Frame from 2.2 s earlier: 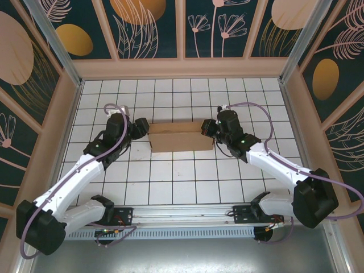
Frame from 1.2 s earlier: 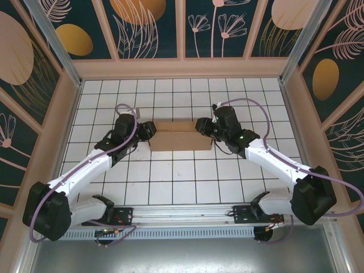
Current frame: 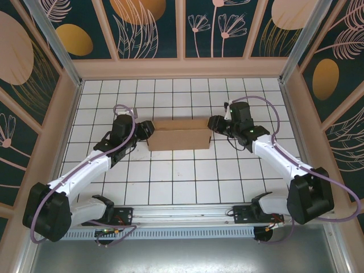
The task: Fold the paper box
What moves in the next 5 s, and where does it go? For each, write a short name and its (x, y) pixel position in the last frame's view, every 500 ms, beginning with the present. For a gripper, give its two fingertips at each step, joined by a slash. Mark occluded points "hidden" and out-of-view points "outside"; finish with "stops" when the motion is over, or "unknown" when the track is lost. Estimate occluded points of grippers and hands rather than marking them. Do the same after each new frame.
robot's left gripper: (145, 127)/(152, 125) (137, 119)/(153, 115) (133, 103)/(148, 110) (133, 114)/(146, 131) (133, 120)/(144, 135) (139, 122)/(143, 128) (140, 122)/(143, 126) (141, 122)/(142, 124) (141, 122)/(142, 123) (143, 121)/(143, 121) (142, 117)/(142, 117)
robot's right gripper: (209, 123)/(214, 124) (210, 114)/(220, 117) (216, 110)/(222, 105) (214, 123)/(217, 114) (215, 123)/(217, 116) (215, 119)/(216, 118) (216, 122)/(218, 116) (214, 124)/(216, 117) (214, 121)/(215, 120) (213, 120)/(213, 120) (211, 120)/(212, 120)

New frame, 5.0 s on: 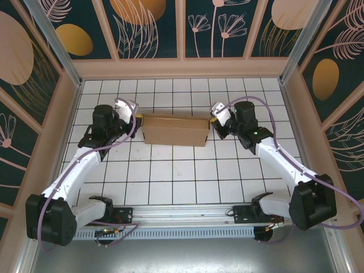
brown cardboard box: (176, 130) (177, 126) (177, 129) (177, 129) (178, 131) (178, 132) (178, 134) (177, 137) stops
robot's left gripper: (142, 117)/(142, 117) (143, 115)/(143, 115) (144, 114)/(144, 114) (144, 115)/(144, 115) (143, 116)/(143, 116) (141, 121)/(141, 121) (140, 131)/(140, 131) (129, 124)/(129, 124) (126, 117)/(135, 113) (131, 120)/(140, 114) (135, 123)/(143, 117)
robot's right gripper: (211, 120)/(212, 120) (212, 115)/(212, 115) (210, 115)/(211, 115) (211, 115)/(211, 115) (210, 117)/(210, 117) (211, 122)/(211, 122) (213, 123)/(213, 123) (209, 127)/(213, 126) (207, 121)/(217, 120) (206, 111)/(216, 114) (208, 115)/(216, 117)

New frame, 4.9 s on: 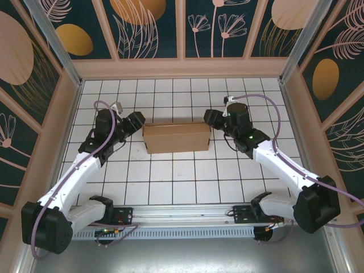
brown cardboard box: (177, 138) (177, 138) (177, 138) (176, 137) (177, 130) (180, 122) (181, 122) (181, 135) (181, 136) (181, 131) (183, 122)
robot's left gripper: (134, 122)/(142, 116) (138, 131)/(145, 126) (140, 136)/(144, 132) (140, 134)/(144, 130) (140, 129)/(143, 126) (147, 109)/(151, 105) (148, 119)/(151, 117) (144, 138)/(150, 135) (148, 129)/(158, 126) (153, 131)/(158, 129) (155, 120)/(160, 119)
robot's right gripper: (207, 113)/(216, 115) (208, 124)/(215, 125) (208, 128)/(213, 129) (204, 128)/(209, 129) (202, 123)/(207, 124) (208, 95)/(212, 96) (211, 118)/(215, 118) (212, 134)/(218, 132) (214, 123)/(221, 124) (207, 133)/(211, 135) (209, 115)/(213, 117)

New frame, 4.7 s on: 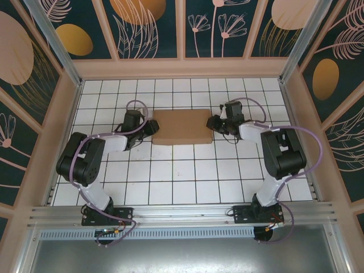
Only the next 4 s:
brown cardboard box: (182, 127) (184, 118) stops
robot's left gripper: (153, 127)/(157, 125) (155, 119)/(160, 117) (149, 119)/(160, 115) (112, 101)/(132, 98) (95, 129)/(115, 124) (96, 124)/(116, 121) stops
robot's right gripper: (208, 124)/(211, 126) (209, 114)/(212, 116) (209, 113)/(218, 118) (220, 98)/(240, 97) (245, 123)/(266, 126) (247, 119)/(267, 121) (245, 121)/(264, 123) stops

